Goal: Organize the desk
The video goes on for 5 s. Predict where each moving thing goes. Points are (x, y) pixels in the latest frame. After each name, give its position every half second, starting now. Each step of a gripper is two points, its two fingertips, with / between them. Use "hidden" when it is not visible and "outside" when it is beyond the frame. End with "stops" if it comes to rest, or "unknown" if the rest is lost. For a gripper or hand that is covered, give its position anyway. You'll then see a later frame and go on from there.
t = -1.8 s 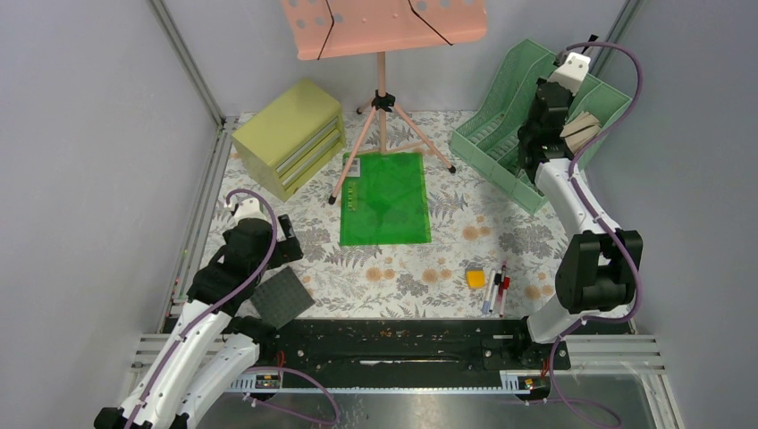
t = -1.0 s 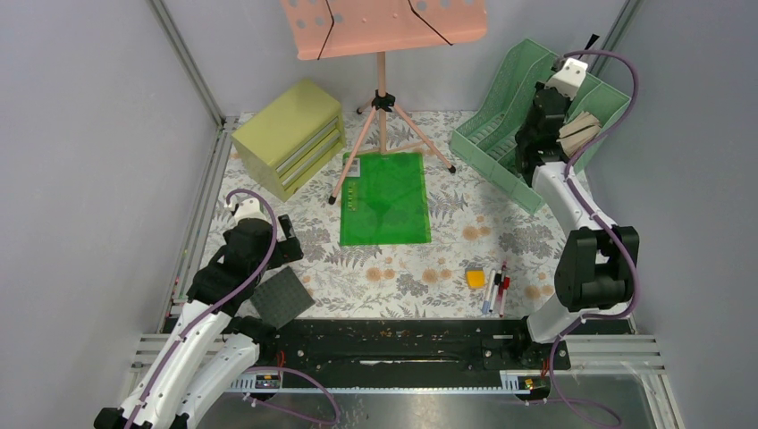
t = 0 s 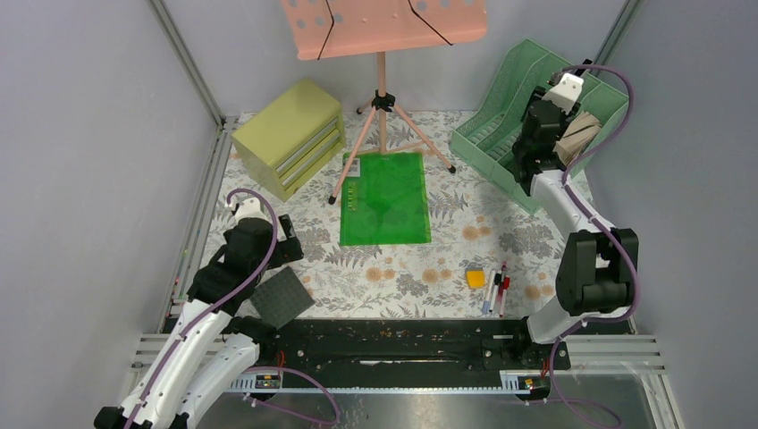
green plastic folder: (385, 199) (385, 199) (385, 199) (385, 199) (385, 199) (385, 199) (385, 200) (386, 202) (386, 210) (386, 220) (386, 220)
robot's left gripper: (262, 251)/(298, 242) (261, 250)/(296, 240) (252, 244)/(289, 235) (267, 244)/(303, 240) (301, 245)/(332, 242) (329, 245)/(352, 236) (337, 234)/(356, 223) (340, 229)/(355, 221) (344, 246)/(354, 240) (326, 262)/(346, 253) (329, 243)/(348, 237)
robot's right gripper: (545, 104)/(564, 112) (548, 102)/(582, 117) (545, 137)/(581, 156) (497, 198)/(528, 212) (448, 235)/(473, 245) (429, 236)/(449, 246) (419, 223)/(437, 235) (418, 218)/(430, 227) (425, 239)/(435, 249) (431, 264)/(447, 276) (427, 235)/(444, 246)

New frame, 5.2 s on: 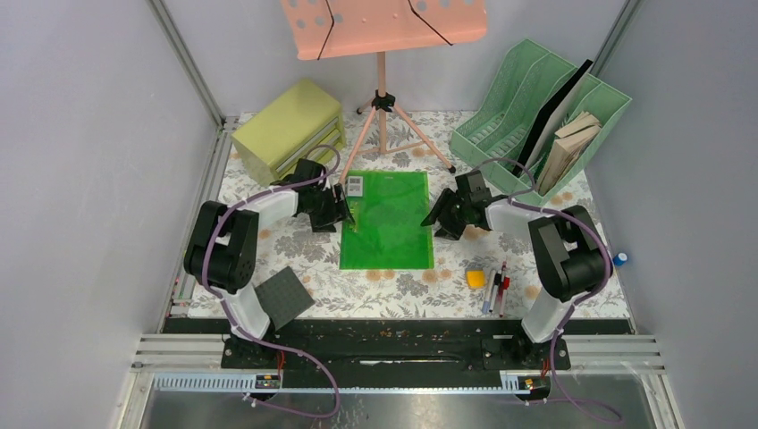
green plastic folder: (386, 220) (390, 235) (378, 255) (373, 261) (375, 262) (378, 273) (380, 282) (376, 280) (367, 276) (365, 273) (379, 286)
robot's left gripper: (337, 229)/(354, 222) (349, 234)/(359, 230) (353, 270)/(364, 266) (325, 276)/(348, 268) (330, 282)/(347, 278) (335, 307)/(350, 303) (318, 316)/(340, 310) (326, 313)/(347, 308) (334, 310)/(349, 307) (336, 311)/(350, 307) (321, 304)/(347, 298)
robot's right gripper: (422, 224)/(436, 234) (423, 228)/(433, 238) (422, 269)/(433, 278) (426, 280)/(443, 291) (406, 285)/(420, 297) (408, 309)/(423, 320) (424, 320)/(444, 331) (408, 318)/(425, 330) (399, 309)/(409, 320) (400, 308)/(400, 309) (419, 318)/(419, 318)

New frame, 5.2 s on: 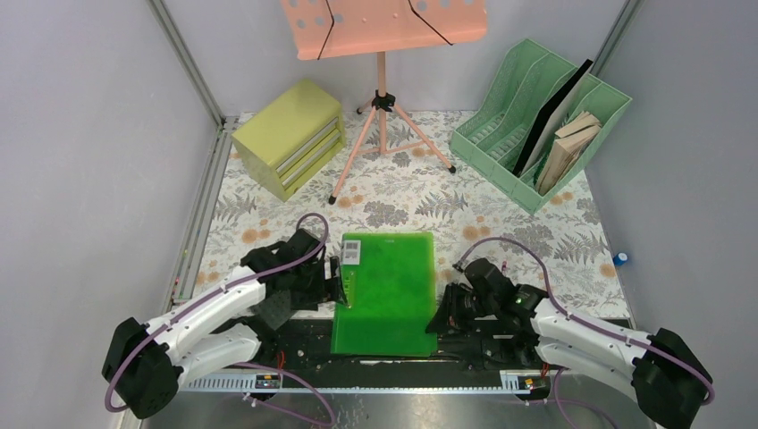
green plastic folder: (386, 293) (387, 296) (391, 292) (394, 286) (392, 277) (378, 264) (365, 254) (376, 270) (381, 280) (388, 282) (395, 281)
robot's left gripper: (318, 308)/(345, 302) (324, 318)/(351, 312) (340, 324)/(365, 315) (352, 303)/(370, 297) (366, 295)/(367, 295) (351, 285)/(352, 284) (341, 282)/(342, 282) (344, 296)/(345, 296) (348, 305)/(349, 306) (348, 312)/(348, 312) (348, 302)/(349, 303)
robot's right gripper: (426, 331)/(430, 333) (428, 324)/(447, 332) (418, 321)/(434, 329) (416, 323)/(431, 330) (413, 321)/(428, 329) (405, 300)/(426, 307) (419, 258)/(435, 268) (431, 231)/(450, 237) (431, 234)/(446, 235) (437, 238)/(455, 234) (435, 249)/(441, 242)

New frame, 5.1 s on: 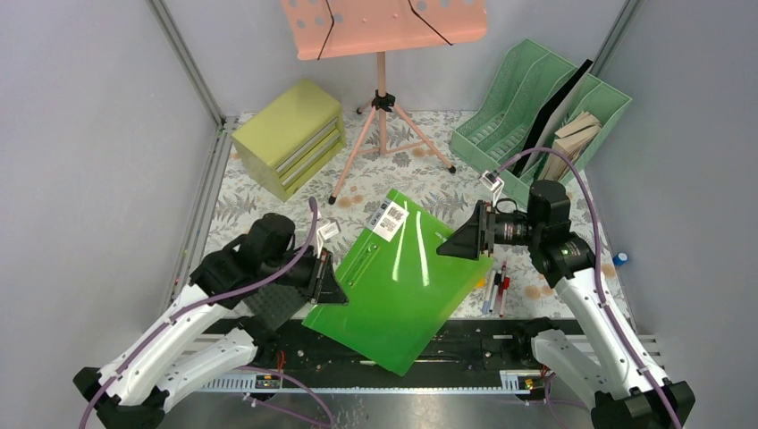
green plastic folder: (397, 281) (396, 287) (397, 291) (401, 288) (413, 273) (455, 242) (497, 207) (536, 176) (575, 152) (618, 146) (593, 129)
robot's left gripper: (347, 299)/(348, 300) (345, 299)/(346, 300) (341, 275)/(357, 293) (310, 245)/(338, 259) (287, 244)/(321, 254) (267, 251)/(303, 249) stops
robot's right gripper: (437, 250)/(440, 244) (438, 250)/(438, 250) (438, 256)/(438, 256) (438, 255)/(438, 255) (447, 240)/(447, 240) (480, 217)/(480, 217) (535, 192)/(535, 192) (564, 164)/(564, 164) (602, 152)/(602, 152) (640, 150)/(640, 150) (613, 127)/(613, 127)

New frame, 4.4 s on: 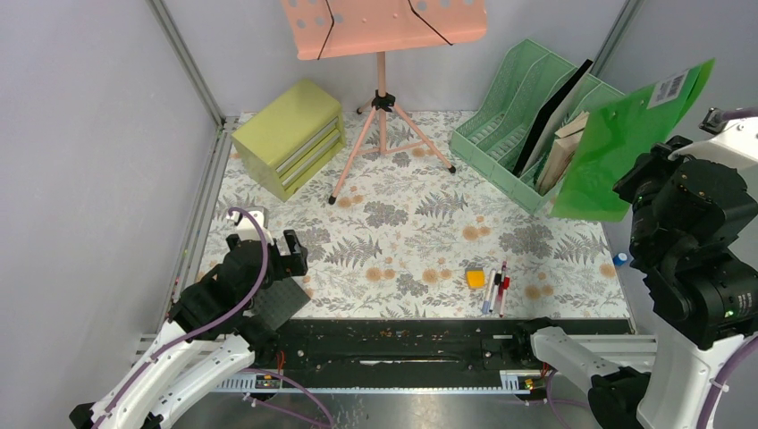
green plastic folder: (622, 148) (595, 131) (581, 115) (568, 118) (561, 116) (558, 115) stops
robot's right gripper: (642, 152)/(642, 152) (616, 131)/(616, 131) (600, 109)/(600, 109) (595, 103)/(595, 103) (583, 96)/(583, 96) (581, 85)/(581, 85) (586, 77)/(586, 77) (581, 79)/(581, 79) (579, 88)/(579, 88) (571, 98)/(571, 98) (553, 91)/(573, 108)

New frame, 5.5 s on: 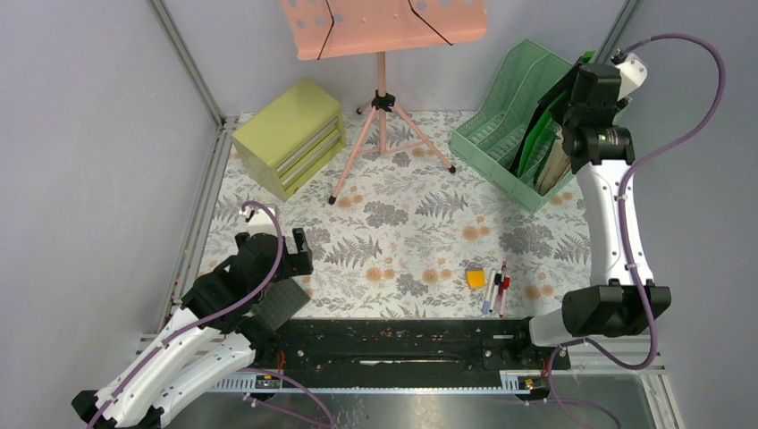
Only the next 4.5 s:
green plastic folder: (553, 116) (553, 116) (556, 116) (561, 113) (564, 108) (566, 105) (567, 104) (567, 106) (566, 114) (565, 116)
robot's right gripper: (553, 94)/(578, 114) (543, 118)/(557, 128) (554, 120)/(554, 120) (570, 99)/(570, 99) (572, 88)/(572, 88) (564, 108)/(564, 108) (565, 105)/(565, 105) (565, 103)/(565, 103) (567, 118)/(567, 118) (567, 108)/(567, 108)

